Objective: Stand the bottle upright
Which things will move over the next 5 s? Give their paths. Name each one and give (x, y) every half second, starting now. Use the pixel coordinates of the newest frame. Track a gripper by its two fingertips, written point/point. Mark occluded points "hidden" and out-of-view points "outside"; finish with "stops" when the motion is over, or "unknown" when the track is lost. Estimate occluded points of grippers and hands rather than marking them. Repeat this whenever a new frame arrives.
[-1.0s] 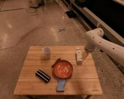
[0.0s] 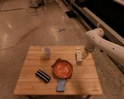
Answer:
small white-labelled plastic bottle: (79, 56) (79, 56) (79, 56) (79, 56) (79, 56) (79, 56) (79, 56) (79, 56) (79, 56) (77, 54) (75, 51)
robot's right gripper: (90, 53)/(83, 61) (90, 53)/(83, 61) (90, 53)/(83, 61) (88, 52)/(80, 60) (83, 51)/(75, 58) (82, 52)/(74, 58) (84, 54)/(75, 59) (82, 54)/(74, 59) (80, 54)/(76, 57) (75, 55)/(75, 55) (73, 51)/(73, 52)

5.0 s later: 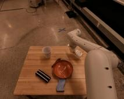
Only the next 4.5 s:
small white-labelled plastic bottle: (75, 51) (75, 49) (76, 49) (78, 49) (80, 51) (80, 51) (81, 51) (82, 51) (83, 52) (83, 53)
robot's right gripper: (73, 51)/(73, 52) (72, 48)/(72, 49) (74, 49)/(73, 49) (76, 49)/(76, 50) (78, 50)/(77, 50) (78, 50)/(77, 50) (80, 48)/(79, 48) (82, 49)/(82, 49) (83, 50)/(81, 52) (85, 50)/(78, 56)

